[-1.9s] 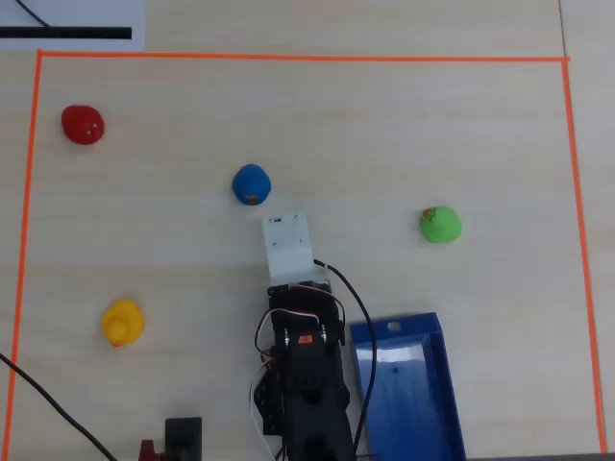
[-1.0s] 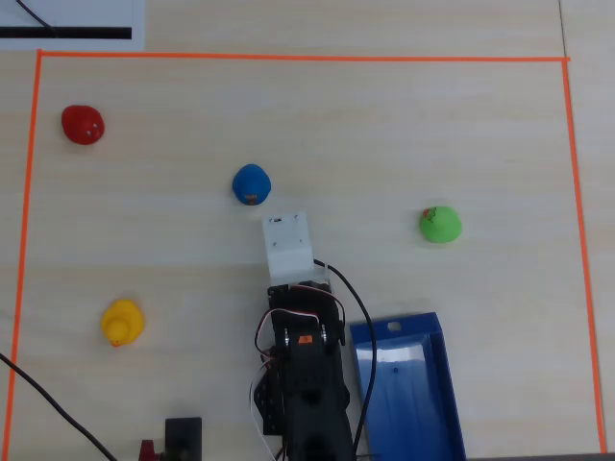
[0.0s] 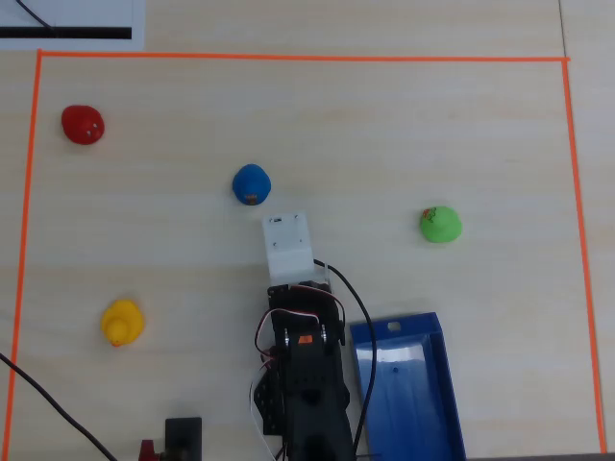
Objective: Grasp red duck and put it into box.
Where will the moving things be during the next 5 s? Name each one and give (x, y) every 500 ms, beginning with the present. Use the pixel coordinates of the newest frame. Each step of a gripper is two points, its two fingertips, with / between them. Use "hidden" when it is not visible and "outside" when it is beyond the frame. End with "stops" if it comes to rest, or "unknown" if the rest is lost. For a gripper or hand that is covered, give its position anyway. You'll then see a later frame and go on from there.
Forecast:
gripper: (299, 289)/(293, 290) (299, 289)/(293, 290) (299, 289)/(293, 290) (294, 290)/(294, 290) (264, 254)/(247, 261) (165, 149)/(132, 168) (106, 104)/(76, 123) (103, 118)/(74, 137) (94, 112)/(65, 132) (99, 112)/(92, 116) (137, 101)/(131, 104)

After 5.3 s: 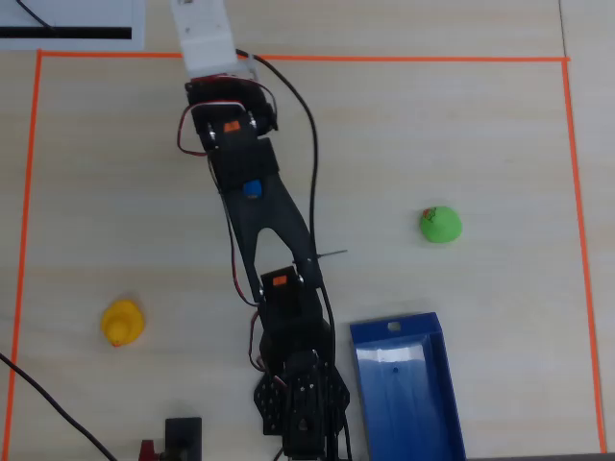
gripper: (215, 86)/(208, 87) (417, 126)/(410, 123) (502, 297)/(496, 289) (475, 419)/(471, 410) (429, 451)/(426, 442) (416, 445)/(410, 421) (467, 441)/(463, 424) (391, 202)/(391, 202) (298, 282)/(298, 282) (299, 286)/(299, 286) (300, 290)/(298, 290)

